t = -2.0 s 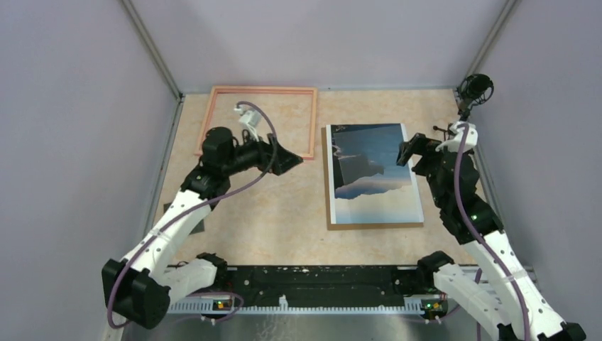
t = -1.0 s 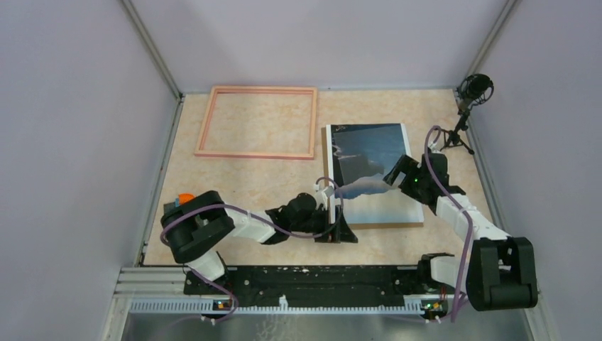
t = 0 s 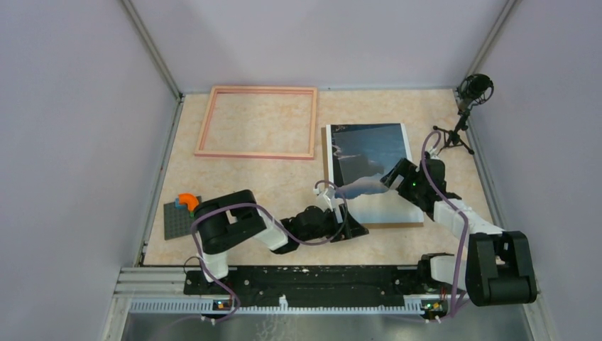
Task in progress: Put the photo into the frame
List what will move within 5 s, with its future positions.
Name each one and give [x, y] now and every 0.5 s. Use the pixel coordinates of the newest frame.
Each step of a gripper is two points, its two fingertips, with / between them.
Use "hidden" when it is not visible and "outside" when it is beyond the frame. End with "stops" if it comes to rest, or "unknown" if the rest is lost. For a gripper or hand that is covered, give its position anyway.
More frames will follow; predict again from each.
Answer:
clear plastic sheet: [367, 173] [367, 173] [366, 173] [364, 171] [352, 170] [328, 168] [318, 166] stops
robot's left gripper: [354, 233]/[368, 230] [358, 231]/[366, 228] [367, 221]/[369, 219] [367, 203]/[367, 203] [298, 157]/[298, 157] [267, 183]/[267, 183] [275, 185]/[275, 185] [279, 181]/[279, 181] stops
robot's right gripper: [383, 179]/[402, 192] [382, 179]/[401, 192] [381, 179]/[400, 191] [389, 176]/[411, 187] [386, 154]/[409, 164] [340, 181]/[360, 190] [333, 202]/[348, 219] [343, 198]/[352, 218] [344, 199]/[358, 215] [333, 196]/[339, 214] [345, 194]/[345, 202]

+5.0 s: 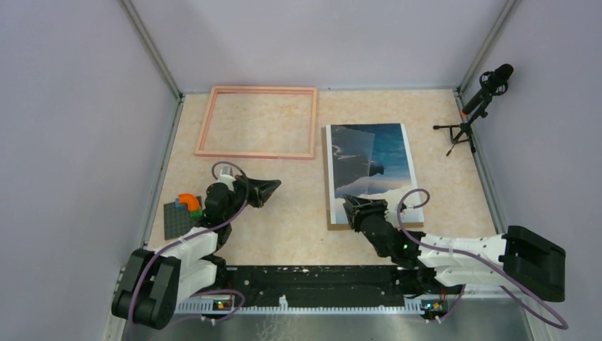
pink wooden picture frame: [260, 122] [260, 122] [260, 122] [260, 122] [260, 122] [260, 122] [260, 122] [260, 122] [262, 130] [272, 143] [280, 152]
landscape photo: [373, 173] [373, 173] [373, 173] [373, 173] [373, 173] [373, 173] [373, 173] [373, 173] [373, 174] [378, 177] [385, 181]
brown backing board: [371, 178] [371, 178] [371, 178] [371, 178] [371, 178] [371, 178] [371, 178] [371, 178] [371, 178] [376, 181] [382, 184]
clear plastic sheet: [322, 166] [336, 168] [299, 137] [241, 130] [275, 134] [308, 149] [315, 151] [315, 151] [314, 153] [314, 155] [311, 156]
robot's left gripper: [279, 180]/[279, 180] [273, 192]/[282, 176] [247, 145]/[268, 143] [204, 124]/[234, 129] [239, 124]/[268, 129] [264, 143]/[286, 137] [231, 157]/[242, 139] [238, 162]/[242, 151] [239, 165]/[240, 162] [247, 179]/[248, 175] [246, 201]/[255, 180]
robot's right gripper: [346, 194]/[345, 201] [364, 192]/[364, 192] [353, 143]/[353, 143] [249, 83]/[249, 83] [303, 110]/[303, 110] [338, 122]/[338, 122] [352, 124]/[352, 124] [352, 124]/[352, 124] [347, 127]/[347, 127] [352, 132]/[352, 132] [358, 134]/[358, 134]

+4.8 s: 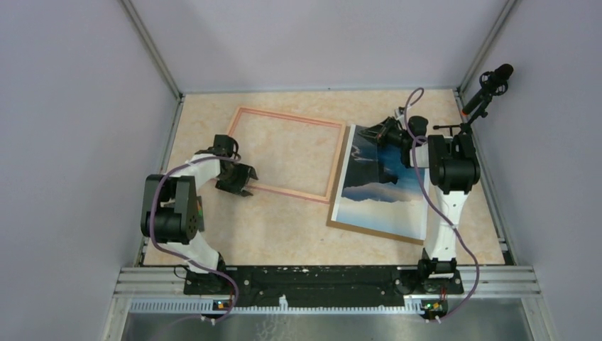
clear plastic sheet: [316, 156] [302, 156] [299, 162] [295, 164] [290, 159] [286, 155] [283, 152] stops
robot's left gripper: [251, 194]/[256, 180] [239, 181]/[252, 160] [301, 121]/[314, 121] [296, 127]/[311, 132] [295, 131]/[312, 137] [294, 133]/[311, 139] [294, 132]/[311, 138] [294, 133]/[312, 138] [295, 133]/[312, 139] [296, 133]/[313, 139] [278, 125]/[297, 127]
robot's right gripper: [357, 132]/[357, 132] [350, 140]/[352, 145] [350, 156]/[356, 166] [348, 168]/[348, 168] [333, 148]/[333, 148] [326, 141]/[326, 141] [322, 132]/[322, 132] [321, 129]/[321, 129] [321, 126]/[321, 126] [321, 130]/[321, 130] [320, 136]/[323, 140]

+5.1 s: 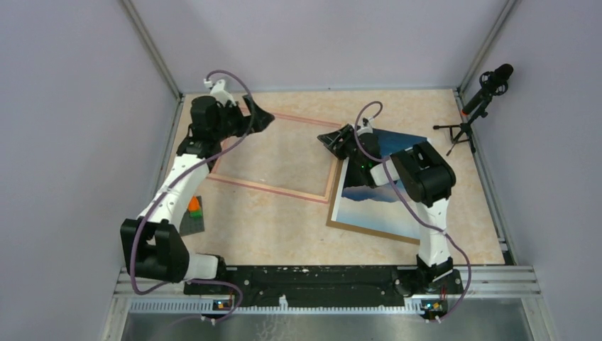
robot's left gripper: [253, 121]/[273, 116] [209, 133]/[226, 119] [209, 153]/[224, 138] [216, 159]/[225, 141] stops
robot's right gripper: [318, 136]/[324, 143] [315, 139]/[321, 144] [315, 142]/[320, 147] [314, 148]/[318, 152] [312, 139]/[312, 139] [313, 132]/[313, 132] [315, 129]/[315, 129] [319, 128]/[318, 128] [319, 127]/[319, 127] [318, 118]/[318, 118] [313, 120]/[313, 120]

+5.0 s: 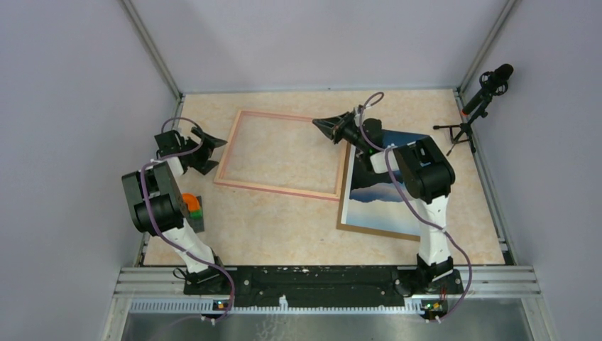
robot's left gripper: [219, 161]/[226, 142] [219, 161]/[226, 142] [219, 161]/[226, 142] [219, 161]/[226, 142] [219, 161]/[226, 142] [219, 161]/[226, 142] [219, 161]/[226, 142] [219, 162]/[226, 143] [220, 162]/[226, 143] [208, 167]/[218, 146] [210, 172]/[220, 151]
robot's right gripper: [313, 121]/[313, 121] [314, 127]/[314, 127] [314, 133]/[314, 133] [314, 134]/[314, 134] [317, 133]/[317, 133] [316, 132]/[316, 132] [318, 134]/[318, 134] [319, 132]/[319, 132] [322, 132]/[322, 132] [322, 132]/[322, 132] [320, 140]/[320, 140]

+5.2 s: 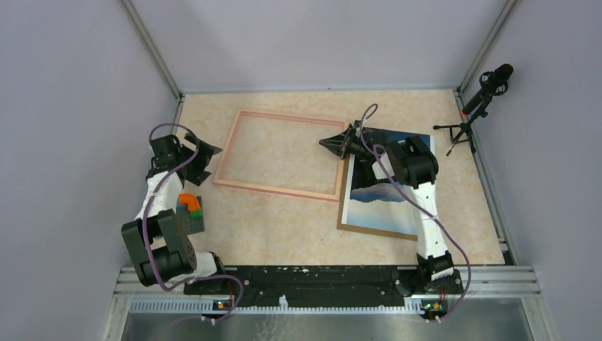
robot's left gripper: [210, 171]/[220, 150] [212, 166]/[221, 146] [215, 163]/[225, 144] [218, 164]/[227, 145] stops

